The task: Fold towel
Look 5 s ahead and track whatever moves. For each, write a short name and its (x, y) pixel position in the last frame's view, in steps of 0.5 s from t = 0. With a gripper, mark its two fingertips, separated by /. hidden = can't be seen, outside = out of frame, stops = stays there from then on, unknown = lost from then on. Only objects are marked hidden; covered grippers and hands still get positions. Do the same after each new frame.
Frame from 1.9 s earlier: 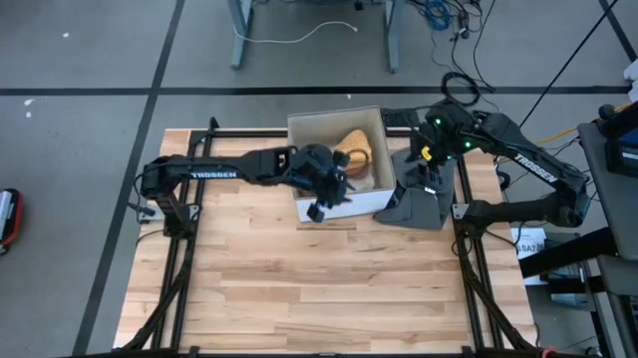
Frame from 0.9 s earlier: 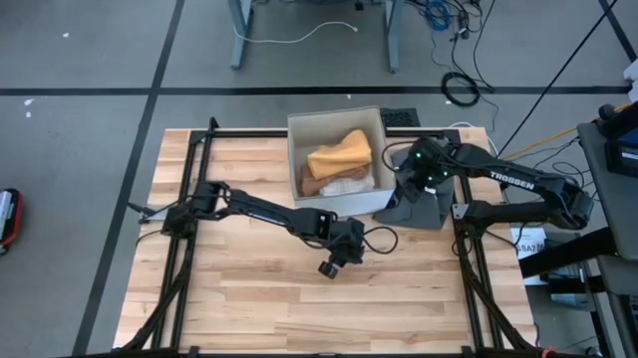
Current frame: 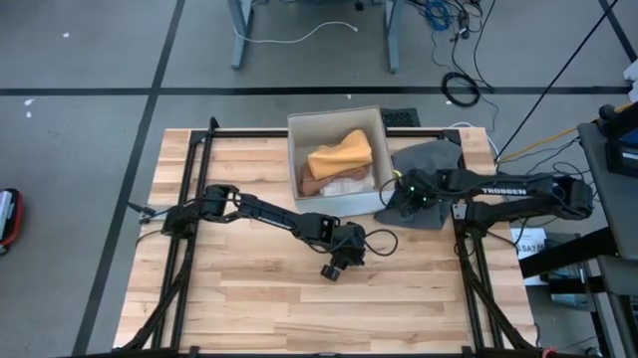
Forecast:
dark grey towel: (420, 186) (420, 187) (419, 189) (419, 190) (418, 196) (417, 203) (418, 207) (419, 208) (419, 208) (416, 210) (412, 213)
robot's left gripper: (355, 256)/(351, 263) (355, 256)/(351, 263) (357, 256)/(354, 264) (360, 264)/(357, 271) (379, 263)/(379, 268) (365, 253)/(368, 266) (361, 245)/(368, 258) (361, 240)/(370, 252) (354, 231)/(362, 241) (358, 240)/(358, 240) (336, 240)/(336, 240)
robot's right gripper: (406, 204)/(415, 200) (391, 214)/(398, 209) (390, 230)/(390, 229) (380, 238)/(380, 238) (370, 247)/(370, 247) (360, 248)/(360, 248) (360, 243)/(360, 243) (360, 241)/(360, 241) (360, 242)/(360, 242) (361, 243)/(361, 243) (366, 266)/(367, 256)

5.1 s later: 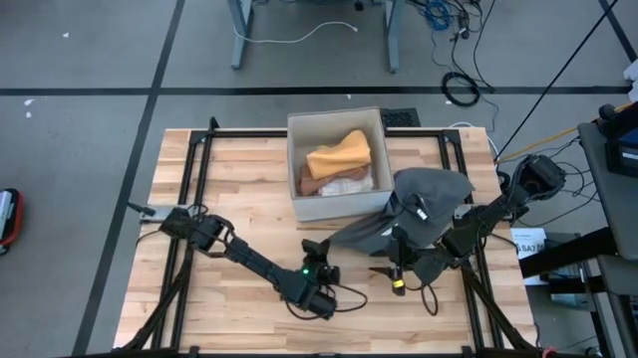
dark grey towel: (412, 214) (404, 220) (397, 226) (390, 232) (390, 232) (391, 244) (392, 257) (396, 259) (402, 254) (408, 249) (410, 238)
grey fabric bin with towels: (340, 164) (334, 164) (328, 164) (322, 164) stops
robot's left gripper: (331, 239)/(331, 240) (301, 236)/(301, 236) (298, 241)/(298, 241) (300, 242)/(300, 242) (303, 243)/(303, 243) (318, 248)/(318, 248) (344, 245)/(344, 245) (379, 264)/(379, 264) (368, 254)/(368, 254) (316, 239)/(316, 239) (295, 215)/(295, 215)
robot's right gripper: (368, 268)/(369, 256) (374, 261)/(376, 250) (385, 268)/(386, 258) (384, 268)/(386, 258) (381, 266)/(382, 259) (385, 266)/(385, 266) (400, 269)/(400, 269) (423, 268)/(423, 268) (450, 259)/(450, 259) (465, 250)/(465, 250) (469, 243)/(469, 243)

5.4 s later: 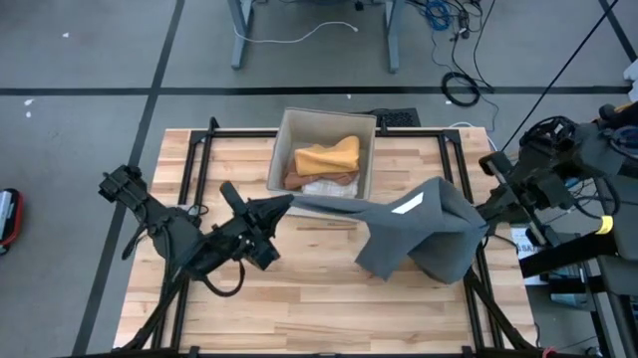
dark grey towel: (412, 228) (412, 237) (413, 247) (391, 251) (368, 262) (368, 264) (368, 264) (368, 264) (368, 264) (374, 263) (371, 224)
robot's left gripper: (294, 196)/(294, 196) (288, 199)/(288, 199) (292, 210)/(292, 210) (300, 177)/(300, 177) (309, 205)/(309, 205) (317, 219)/(317, 220) (317, 220)/(317, 220) (317, 220)/(317, 220) (317, 220)/(317, 220) (322, 203)/(322, 203) (302, 145)/(302, 145)
robot's right gripper: (481, 228)/(481, 228) (478, 233)/(478, 232) (486, 243)/(486, 243) (443, 200)/(443, 188) (434, 231)/(432, 213) (401, 228)/(404, 215) (382, 219)/(385, 208) (371, 216)/(373, 205) (371, 216)/(371, 215) (384, 207)/(384, 207) (416, 172)/(416, 172)

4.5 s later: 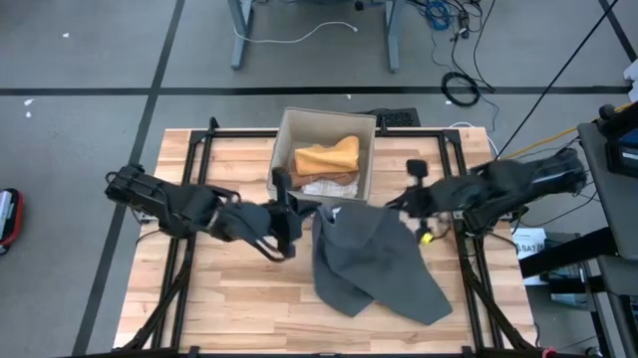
dark grey towel: (374, 263) (371, 224) (359, 198) (361, 233) (341, 270) (340, 287) (341, 294) stops
robot's left gripper: (322, 203)/(322, 203) (302, 145)/(302, 145) (273, 114)/(273, 114) (276, 178)/(276, 178) (267, 247)/(267, 247) (264, 291)/(264, 291) (274, 302)/(274, 302) (276, 312)/(276, 312) (279, 321)/(279, 321) (285, 325)/(285, 325) (297, 316)/(297, 316)
robot's right gripper: (384, 207)/(384, 207) (416, 172)/(416, 172) (439, 145)/(439, 145) (443, 210)/(443, 210) (422, 289)/(422, 289) (416, 339)/(416, 339) (403, 345)/(403, 345) outside outside outside outside

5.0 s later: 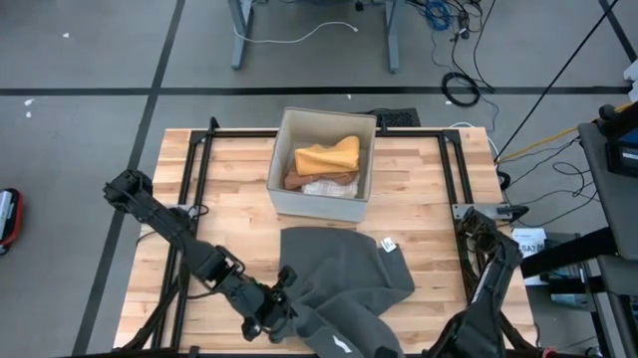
dark grey towel: (342, 296) (347, 299) (351, 301) (357, 301) (362, 300) (375, 293) (370, 293) (366, 293) (364, 293) stops
robot's left gripper: (297, 316)/(297, 316) (300, 312)/(300, 313) (311, 314)/(311, 314) (313, 310)/(313, 310) (313, 309)/(313, 309) (314, 309)/(314, 309) (314, 308)/(314, 308) (315, 303)/(315, 303) (310, 294)/(310, 294) (306, 284)/(306, 284) (299, 263)/(299, 263)
robot's right gripper: outside outside outside (452, 356)/(452, 356) (452, 337)/(452, 337) (479, 306)/(479, 306) (466, 305)/(466, 305) (430, 314)/(430, 314) (410, 307)/(410, 307) (396, 290)/(396, 290) (398, 263)/(398, 263)

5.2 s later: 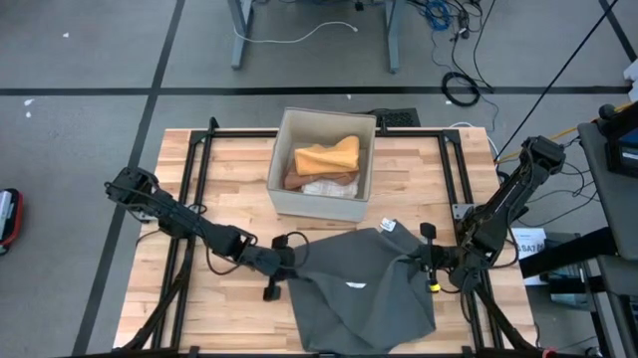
robot's left gripper: (298, 275)/(298, 275) (284, 295)/(284, 295) (271, 255)/(271, 255) (290, 274)/(290, 274) (294, 258)/(294, 258) (290, 261)/(290, 261) (290, 257)/(290, 257) (288, 249)/(288, 249) (288, 248)/(287, 255) (291, 244)/(290, 259) (284, 236)/(285, 251)

